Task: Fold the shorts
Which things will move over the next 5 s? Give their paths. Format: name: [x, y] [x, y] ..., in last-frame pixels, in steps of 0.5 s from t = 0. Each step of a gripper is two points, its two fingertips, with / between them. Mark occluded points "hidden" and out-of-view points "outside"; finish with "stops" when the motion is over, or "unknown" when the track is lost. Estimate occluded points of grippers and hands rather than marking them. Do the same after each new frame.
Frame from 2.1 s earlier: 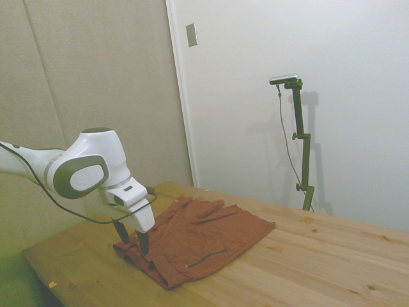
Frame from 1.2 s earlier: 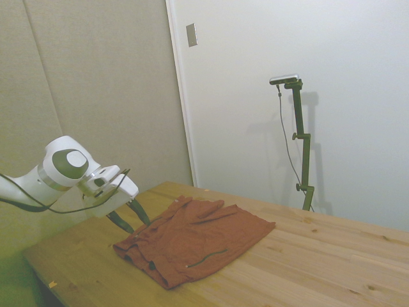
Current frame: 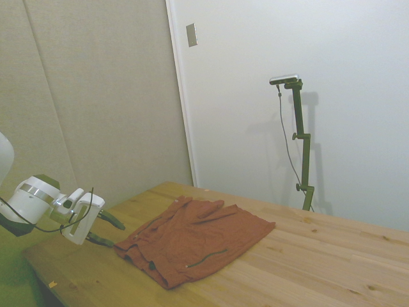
rust-red shorts: [191, 239] [191, 239] [191, 239] [191, 239] [191, 239] [191, 239] [195, 242] [196, 245] [198, 248] [199, 251] [201, 255]
gripper: [123, 228]/[114, 243] [130, 231]/[122, 247] [131, 233]/[122, 249] [129, 239]/[123, 249] [126, 244]/[125, 246] [127, 232]/[127, 232] [142, 228]/[142, 228] [153, 233]/[153, 233] [154, 238]/[154, 238] [166, 245]/[166, 245] [180, 277]/[179, 275]

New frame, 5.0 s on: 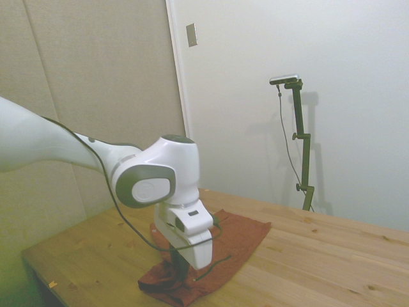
gripper: [180, 277]/[179, 275] [200, 290]/[191, 278] [203, 291]/[188, 270] [177, 230]/[156, 223] [164, 216]/[147, 224] [158, 206]/[147, 221] [158, 220]/[146, 231] [159, 223]/[146, 234] [168, 223]/[155, 233] [174, 223]/[163, 232] [174, 227]/[168, 232]

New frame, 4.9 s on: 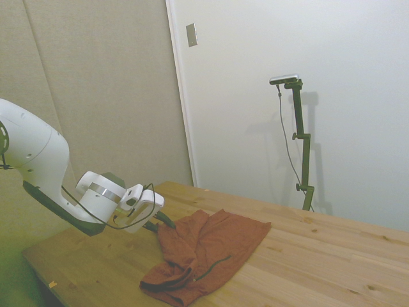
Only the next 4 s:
rust-red shorts: [203, 254] [203, 254] [204, 254] [208, 253] [208, 255] [212, 255] stops
gripper: [175, 226]/[167, 232] [171, 230]/[170, 231] [175, 221]/[175, 221] [205, 201]/[205, 201] [235, 206]/[235, 206] [252, 212]/[252, 212] [261, 208]/[255, 208] [234, 214]/[220, 210] [157, 237]/[139, 226]

